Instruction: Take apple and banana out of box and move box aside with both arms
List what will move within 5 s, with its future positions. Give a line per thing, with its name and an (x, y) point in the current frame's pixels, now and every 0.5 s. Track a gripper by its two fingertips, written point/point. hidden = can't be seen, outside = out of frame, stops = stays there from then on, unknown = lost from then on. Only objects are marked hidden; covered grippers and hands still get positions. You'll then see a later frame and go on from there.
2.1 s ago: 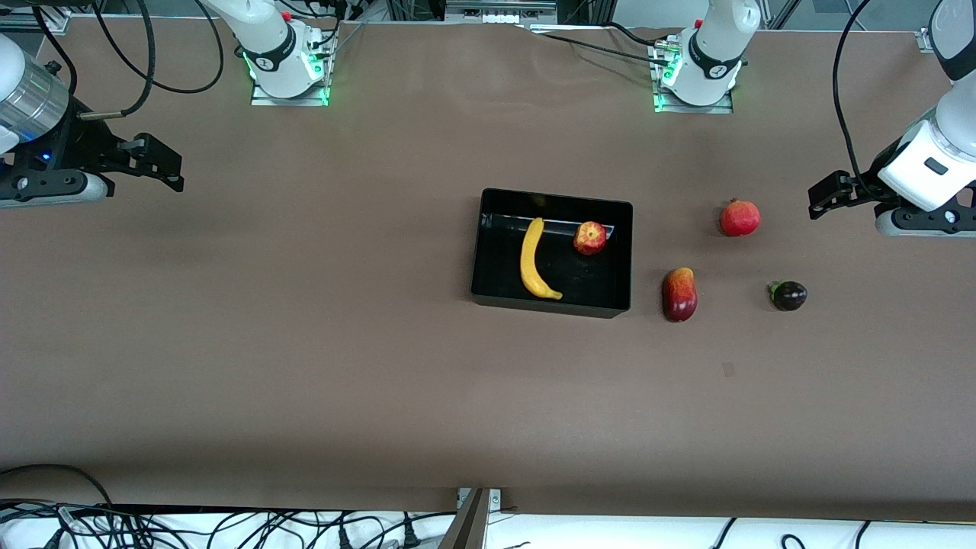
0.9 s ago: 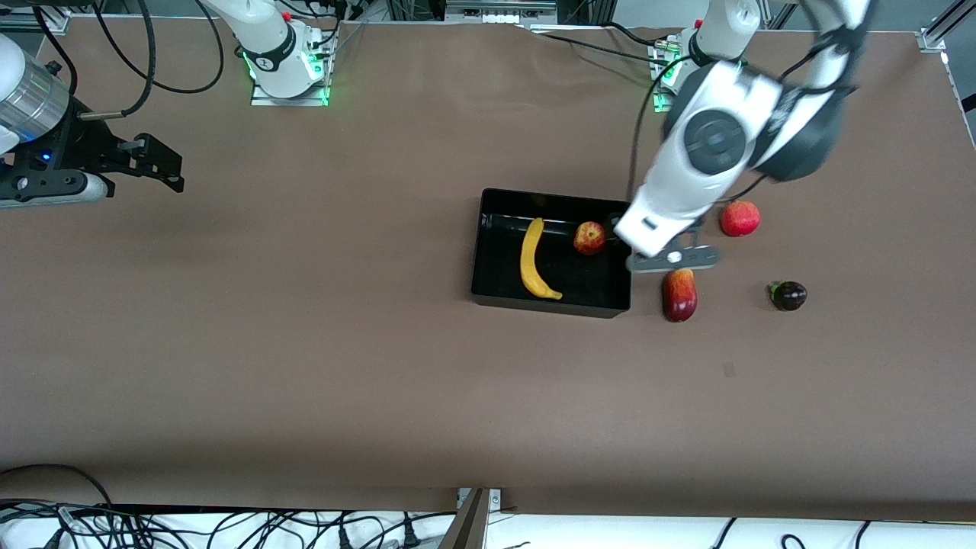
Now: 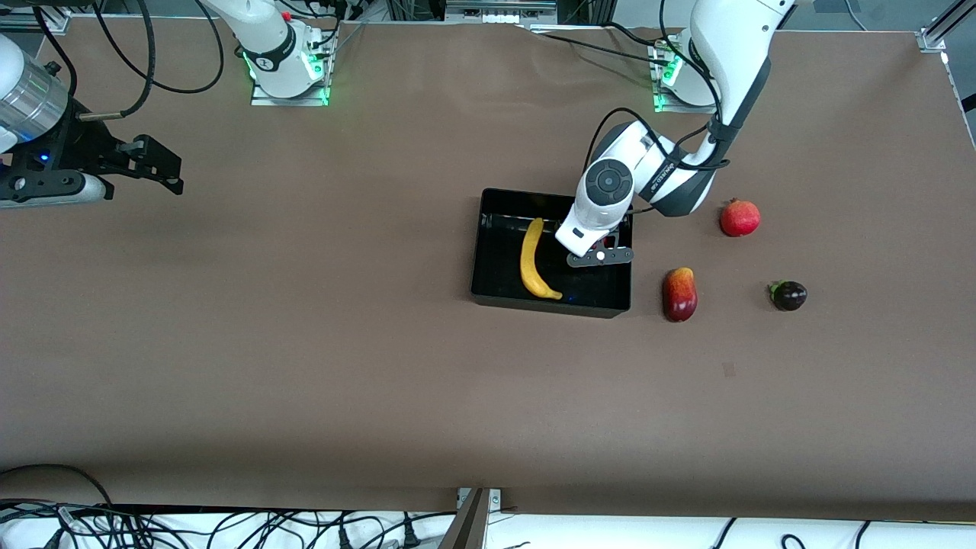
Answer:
red-yellow apple: hidden hidden (646, 236) (702, 236) hidden (677, 229) stops
yellow banana: (534, 262) (534, 262) (534, 262) (534, 262) (534, 262) (534, 262) (534, 262) hidden hidden (540, 262) (554, 263)
robot's left gripper: (568, 236)/(607, 232) (574, 238)/(601, 235) (633, 232)/(667, 232) (684, 226)/(714, 232) (663, 221)/(694, 230) (672, 228)/(718, 238) (544, 248)/(589, 251) (512, 261)/(551, 265) (517, 257)/(550, 261) (525, 260)/(539, 262) (527, 261)/(541, 263)

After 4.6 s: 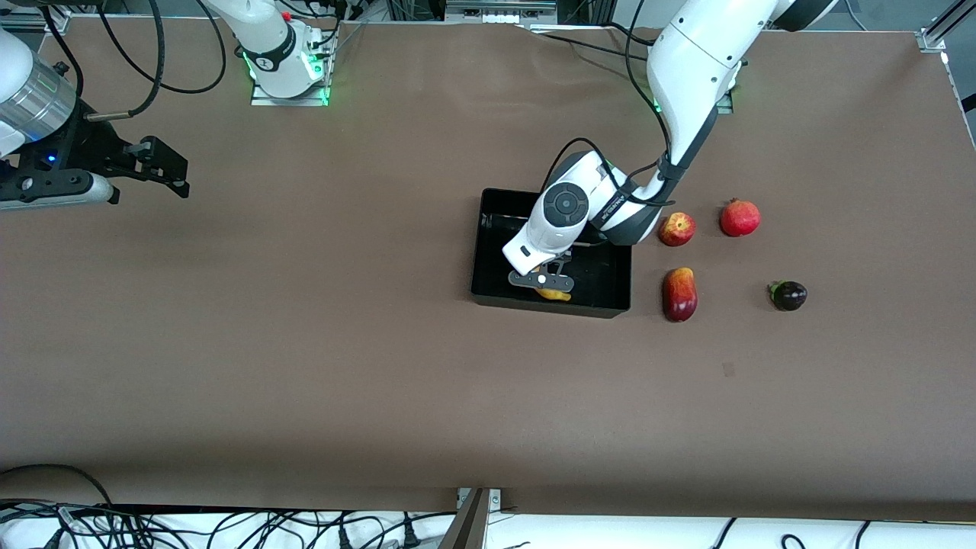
yellow banana: (540, 262) (559, 263) (605, 269) (704, 293) (733, 304) stops
black rectangular box: (552, 252) (552, 252) (552, 252) (552, 252) (552, 252) (552, 252) (552, 252) (554, 253) (514, 263) (423, 270) (334, 266)
robot's left gripper: (525, 261)/(539, 263) (531, 258)/(546, 259) (573, 265)/(590, 267) (714, 293)/(730, 298) (719, 296)/(733, 302) (734, 296)/(774, 311) (774, 231)/(832, 238) (785, 205)/(848, 210) (777, 193)/(837, 197) (773, 192)/(831, 197) (768, 193)/(826, 199)
robot's right gripper: (120, 198)/(183, 192) (120, 198)/(183, 192) (120, 198)/(183, 193) (125, 205)/(189, 199) (229, 227)/(283, 216) (371, 243)/(418, 245) (449, 242)/(490, 250) (472, 244)/(488, 247) (470, 255)/(472, 256) (333, 281)/(336, 280) (244, 287)/(247, 286)

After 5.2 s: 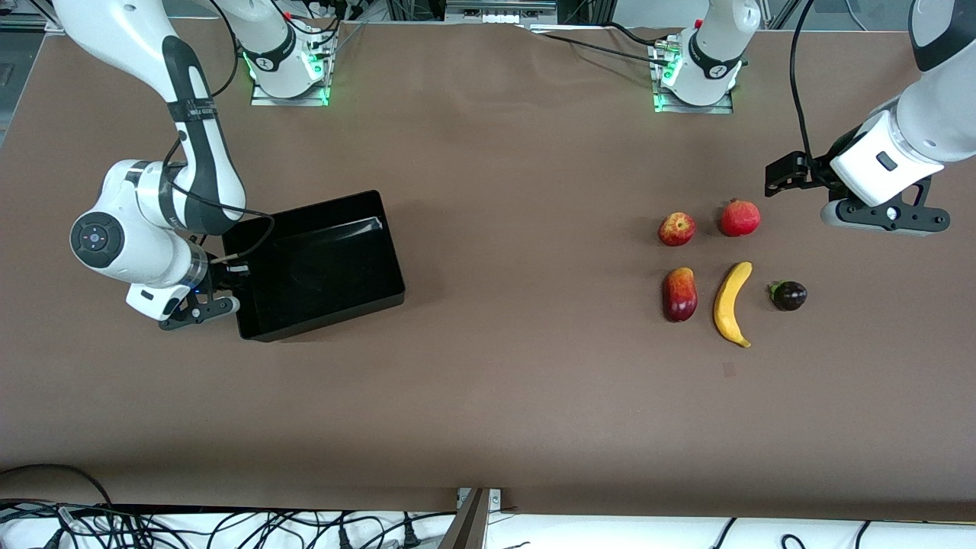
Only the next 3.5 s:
robot's right gripper: (236, 286)/(239, 285) (233, 288)/(252, 283) (205, 271)/(251, 260) (138, 203)/(192, 189) (129, 192)/(185, 177) (99, 173)/(158, 159) (94, 175)/(152, 163) (100, 180)/(159, 167)

